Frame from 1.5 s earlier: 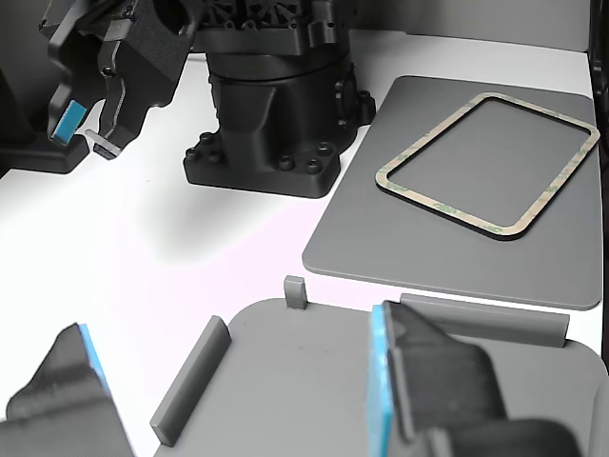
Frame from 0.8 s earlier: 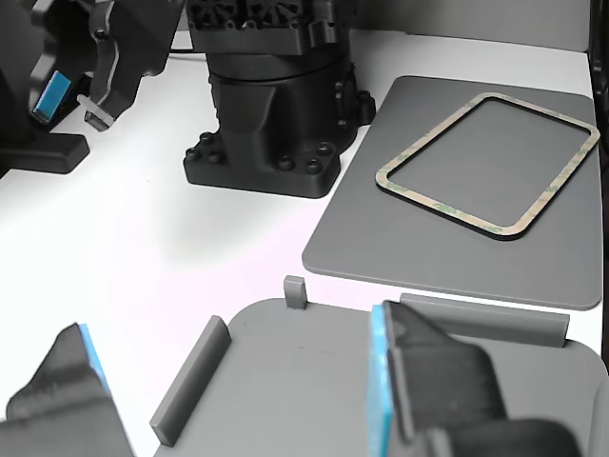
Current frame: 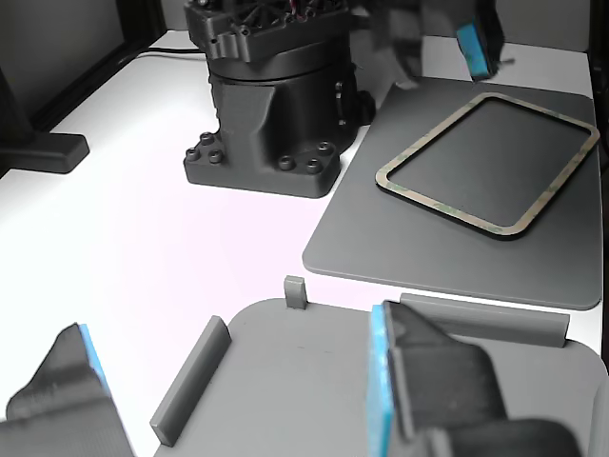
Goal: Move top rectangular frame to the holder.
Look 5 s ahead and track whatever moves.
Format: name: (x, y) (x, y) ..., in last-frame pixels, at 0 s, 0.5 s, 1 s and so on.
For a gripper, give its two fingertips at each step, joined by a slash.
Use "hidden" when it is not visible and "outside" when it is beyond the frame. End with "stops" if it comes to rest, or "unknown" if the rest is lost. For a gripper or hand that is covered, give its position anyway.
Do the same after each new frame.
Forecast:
rectangular frame with adhesive backing: (493, 159) (493, 159) (493, 159) (493, 159) (493, 159) (493, 159) (493, 159) (512, 156) (540, 130) (572, 124) (585, 167)
left gripper: (408, 86)/(482, 78) (435, 147)/(492, 133) (462, 209)/(501, 189) (465, 223)/(500, 202) (461, 225)/(497, 204) (455, 226)/(489, 206) (453, 226)/(481, 210) (464, 223)/(482, 211) (489, 194)/(506, 185) (500, 176)/(522, 169) (460, 200)/(490, 196)

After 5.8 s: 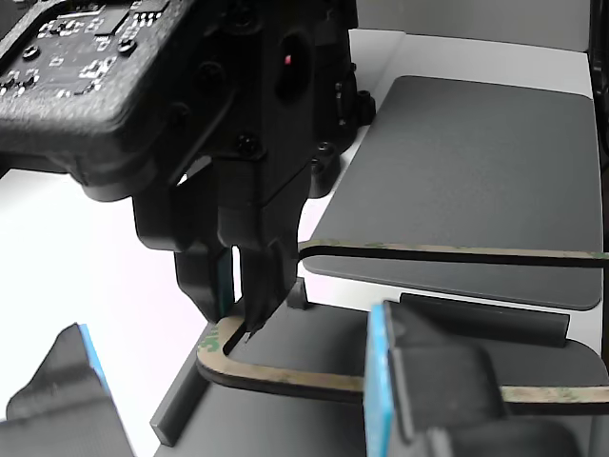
rectangular frame with adhesive backing: (455, 315) (424, 359) (408, 380) (405, 385) (404, 389) (404, 393) (404, 395) (404, 397) (405, 399) stops
left gripper: (217, 322)/(251, 331) (179, 359)/(210, 368) (161, 376)/(192, 386) (160, 382)/(190, 392) (161, 389)/(189, 399) (162, 397)/(189, 406) (162, 400)/(189, 410) (163, 403)/(189, 412) (163, 405)/(191, 415) (160, 406)/(195, 417) outside

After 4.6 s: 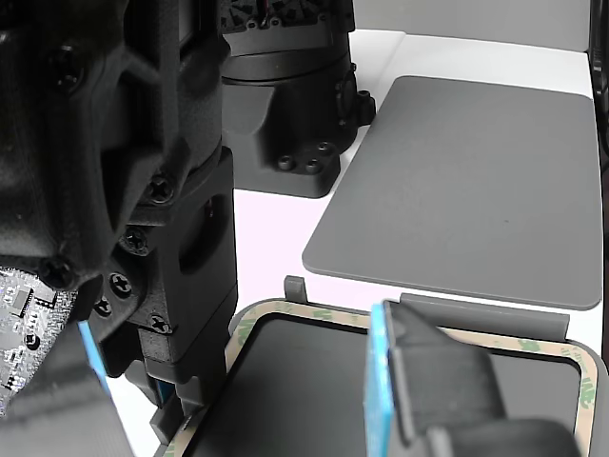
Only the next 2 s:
left gripper: (160, 407)/(196, 417) outside outside outside (49, 129)/(92, 147)

